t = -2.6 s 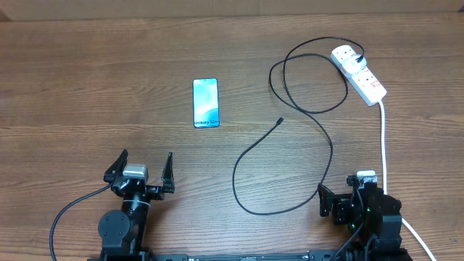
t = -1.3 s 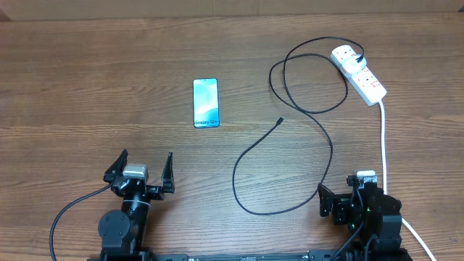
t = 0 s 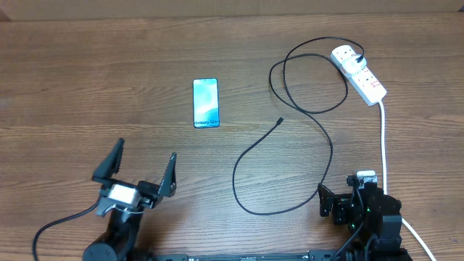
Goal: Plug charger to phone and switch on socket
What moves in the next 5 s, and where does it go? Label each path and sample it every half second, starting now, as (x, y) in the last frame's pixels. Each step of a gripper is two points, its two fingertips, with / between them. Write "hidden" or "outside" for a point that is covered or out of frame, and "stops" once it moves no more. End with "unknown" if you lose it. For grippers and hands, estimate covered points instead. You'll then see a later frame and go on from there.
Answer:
robot's left gripper: (124, 138)/(170, 152) (129, 84)/(177, 109) (157, 78)/(199, 85) (176, 85)/(216, 80) (180, 98)/(215, 89) (190, 107)/(221, 100) (191, 112)/(222, 108) (192, 104)/(223, 103) (193, 104)/(221, 102) (189, 104)/(218, 101) (190, 106)/(217, 104)

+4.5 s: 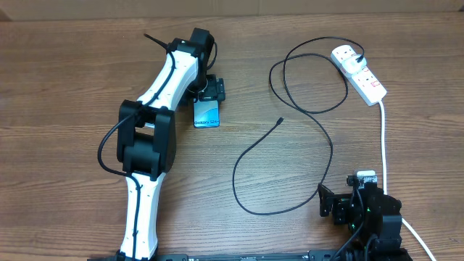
blue-screen Galaxy smartphone: (206, 103) (204, 104) (204, 104) (212, 107) (223, 112) (236, 85) (237, 74) stops
robot's left gripper: (189, 104)/(218, 101) (190, 106)/(217, 104) (193, 107)/(217, 105) (194, 112)/(216, 111) (216, 115)/(236, 108) (233, 93)/(239, 72) (236, 82)/(238, 60) stops
robot's right gripper: (321, 187)/(356, 184) (321, 187)/(356, 184) (321, 187)/(356, 184) (321, 187)/(356, 184) (321, 187)/(356, 184) (321, 187)/(356, 184) (327, 185)/(364, 184) (316, 180)/(351, 174) (314, 189)/(348, 183) (294, 185)/(322, 148) (326, 163)/(369, 125)

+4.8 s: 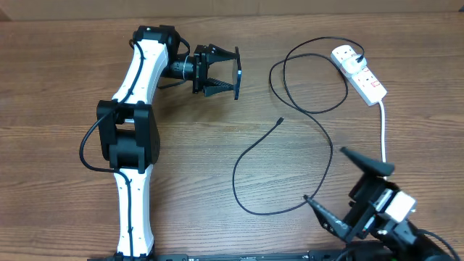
blue-screen Galaxy smartphone: (237, 73) (237, 73) (237, 73) (245, 81) (246, 84) (244, 85) (244, 84) (244, 84) (244, 84) (245, 83) (268, 86)
robot's left gripper: (236, 82)/(238, 59) (236, 82)/(238, 59) (236, 83)/(238, 60) (245, 89)/(249, 67) (245, 94)/(251, 72) (243, 96)/(250, 74) (243, 95)/(250, 74) (245, 95)/(251, 73) (245, 95)/(252, 73) (246, 94)/(253, 71) (226, 92)/(237, 67)
robot's right gripper: (309, 191)/(345, 147) (328, 118)/(369, 101) (276, 118)/(310, 116) (245, 82)/(281, 84) (242, 92)/(270, 99) (247, 84)/(271, 91) (249, 87)/(265, 91) (251, 89)/(261, 92) (253, 90)/(257, 91) (255, 90)/(255, 90) (276, 86)/(276, 86)

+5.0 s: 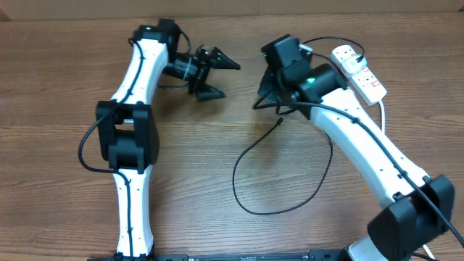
blue-screen Galaxy smartphone: (268, 86) (256, 71) (245, 56) (234, 41) (232, 42) (231, 41) (221, 38) (198, 40) (180, 59) (177, 63) (177, 63)
robot's left gripper: (226, 92)/(237, 67) (189, 60)/(212, 51) (204, 69)/(231, 50) (217, 60)/(230, 26) (222, 53)/(228, 30) (222, 45)/(225, 32) (224, 37)/(224, 37) (168, 42)/(168, 42) (177, 62)/(177, 62) stops
robot's right gripper: (276, 86)/(276, 86) (282, 56)/(282, 56) (276, 46)/(276, 46) (249, 47)/(249, 47) (239, 46)/(239, 46) (238, 46)/(238, 46) (238, 39)/(237, 49) (248, 65)/(269, 97) (267, 109)/(288, 121) (274, 116)/(287, 123) (276, 125)/(286, 129)

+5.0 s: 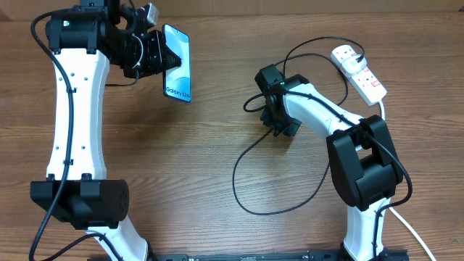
blue-screen Galaxy smartphone: (177, 63) (177, 63) (187, 58) (198, 53) (205, 45) (208, 39) stops
black charger cable: (299, 120) (299, 121) (299, 122) (299, 123) (295, 122) (289, 120) (284, 119) (280, 117) stops
robot's left gripper: (177, 63)/(178, 63) (177, 63)/(178, 63) (177, 63)/(178, 63) (197, 56)/(197, 56) (207, 37)/(207, 37) (206, 35)/(206, 35) (210, 35)/(210, 35) stops
robot's right gripper: (276, 125)/(286, 129) (276, 125)/(281, 127) (278, 126)/(278, 126) (260, 114)/(260, 114) (243, 136)/(243, 136) (225, 120)/(225, 120) (205, 107)/(205, 107) (211, 103)/(211, 103) stops

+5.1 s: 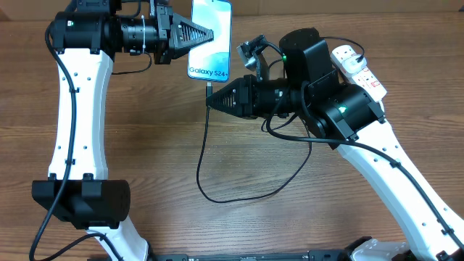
robot's left gripper: (210, 37)/(210, 37) (210, 37)/(210, 37) (210, 37)/(210, 37) (211, 37)/(211, 37) (211, 38)/(211, 38) (211, 38)/(211, 38) (211, 43)/(211, 43) stops
robot's right gripper: (210, 102)/(210, 102) (210, 102)/(210, 102) (210, 102)/(210, 102) (210, 102)/(210, 102) (209, 102)/(209, 102) (208, 101)/(208, 101) (206, 102)/(206, 102) (214, 91)/(214, 91) (211, 101)/(219, 104) (205, 98)/(211, 100) (206, 96)/(207, 96)

